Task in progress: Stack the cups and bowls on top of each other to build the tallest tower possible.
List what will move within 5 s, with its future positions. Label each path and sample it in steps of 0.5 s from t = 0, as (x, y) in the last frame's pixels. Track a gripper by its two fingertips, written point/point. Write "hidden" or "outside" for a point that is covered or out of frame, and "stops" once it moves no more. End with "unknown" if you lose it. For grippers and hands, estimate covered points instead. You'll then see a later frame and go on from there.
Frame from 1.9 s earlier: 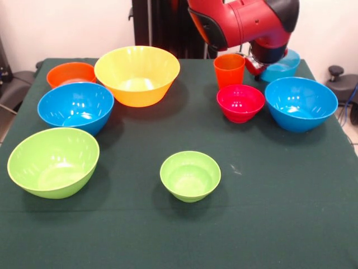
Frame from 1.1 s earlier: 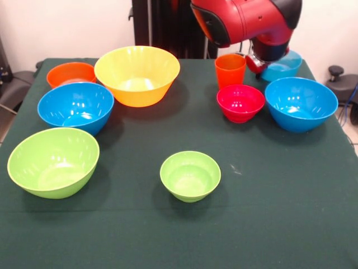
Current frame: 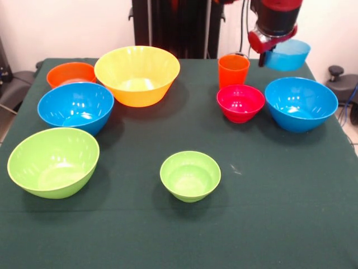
translucent blue bowl: (287, 55) (286, 46) (266, 39) (235, 38) (211, 44) (199, 61) (204, 77) (208, 101) (213, 128) (208, 141) (203, 150)
gripper: (267, 63)/(267, 63) (264, 54)/(264, 54) (241, 47)/(241, 47) (211, 42)/(211, 42) (179, 52)/(179, 52) (173, 69)/(173, 69) (176, 82)/(176, 82) (178, 108)/(178, 108) (186, 135)/(186, 135) (181, 153)/(181, 153) (175, 159)/(175, 159)

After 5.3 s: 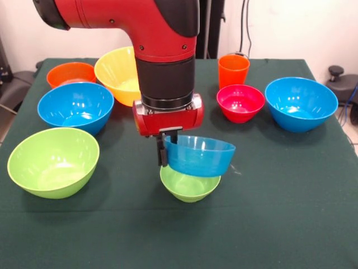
translucent blue bowl: (200, 156) (196, 164) (193, 168) (190, 170) (186, 169) (185, 169) stops
gripper: (172, 164)/(172, 164) (169, 174)/(169, 174) (169, 176)/(169, 176) (163, 176)/(163, 176) (159, 176)/(159, 176) stops

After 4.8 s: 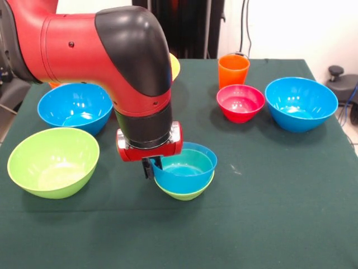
translucent blue bowl: (183, 168) (183, 168) (186, 164) (187, 161) (190, 154) (195, 150) (196, 149) (198, 147) (203, 142) (211, 146) (198, 141)
small green bowl: (183, 174) (183, 176) (186, 173) (189, 170) (192, 165) (196, 161) (197, 160) (200, 159) (204, 155) (210, 157) (200, 156)
gripper: (158, 178)/(158, 178) (157, 174)/(157, 174) (161, 171)/(161, 171) (164, 170)/(164, 170) (168, 163)/(168, 163) (173, 160)/(173, 160) (174, 160)/(174, 160) (176, 157)/(176, 157) (181, 153)/(181, 153) (190, 150)/(171, 155) (189, 147)/(170, 152)

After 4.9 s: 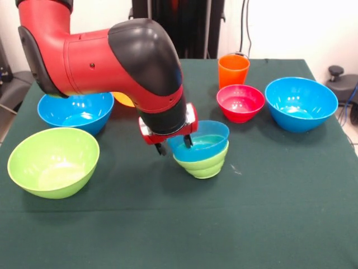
translucent blue bowl: (199, 141) (194, 139) (196, 134) (188, 140) (180, 154) (176, 162) (177, 157) (143, 163) stops
small green bowl: (201, 156) (196, 154) (202, 145) (198, 147) (194, 159) (193, 166) (194, 163) (194, 162) (194, 165) (195, 166) (202, 168)
gripper: (189, 147)/(170, 153) (190, 137)/(171, 143) (189, 128)/(169, 134) (186, 123)/(165, 130) (187, 131)/(166, 137) (197, 137)/(175, 144) (200, 140)/(179, 146) (205, 145)/(184, 152) (206, 152)/(184, 159) (208, 155)/(185, 162) (218, 157)/(196, 164)

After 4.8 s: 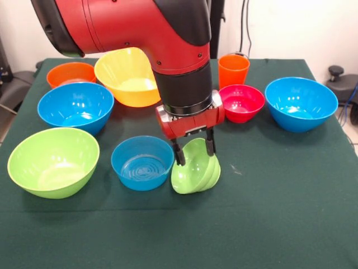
small green bowl: (196, 166) (211, 170) (219, 172) stops
gripper: (211, 155)/(189, 163) (225, 158)/(204, 166) (234, 161)/(214, 169) (236, 161)/(216, 169) (234, 155)/(214, 164) (228, 138)/(206, 147) (222, 129)/(200, 137) (200, 117)/(181, 126) (185, 116)/(167, 126) (188, 119)/(171, 129) (185, 128)/(169, 138)

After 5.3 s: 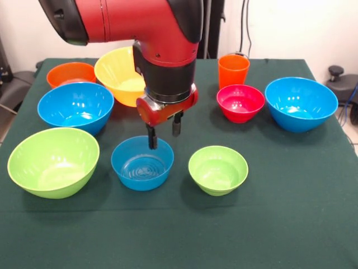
translucent blue bowl: (143, 163) (143, 163) (151, 158) (161, 151) (155, 156) (143, 168) (141, 170) stops
gripper: (177, 136)/(161, 146) (174, 139)/(158, 148) (191, 143)/(177, 153) (200, 149)/(187, 159) (190, 147)/(176, 157) (178, 143)/(163, 152) (173, 141)/(158, 150) (176, 143)/(161, 152) (177, 143)/(162, 153) (165, 147)/(150, 155) (165, 154)/(151, 163)

